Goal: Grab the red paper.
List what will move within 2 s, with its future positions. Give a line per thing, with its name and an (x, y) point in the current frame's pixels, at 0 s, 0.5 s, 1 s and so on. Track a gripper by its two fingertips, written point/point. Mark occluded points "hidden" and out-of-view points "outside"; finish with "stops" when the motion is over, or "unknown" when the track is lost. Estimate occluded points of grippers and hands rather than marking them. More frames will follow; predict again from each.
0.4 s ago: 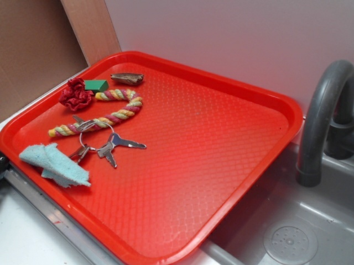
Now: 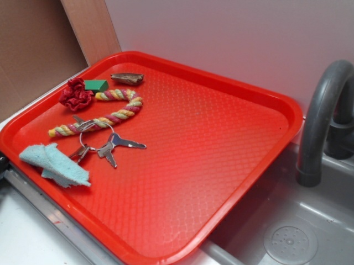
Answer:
robot's right gripper: outside outside outside/(32, 38) (35, 62)/(68, 50) (49, 87)/(81, 78)

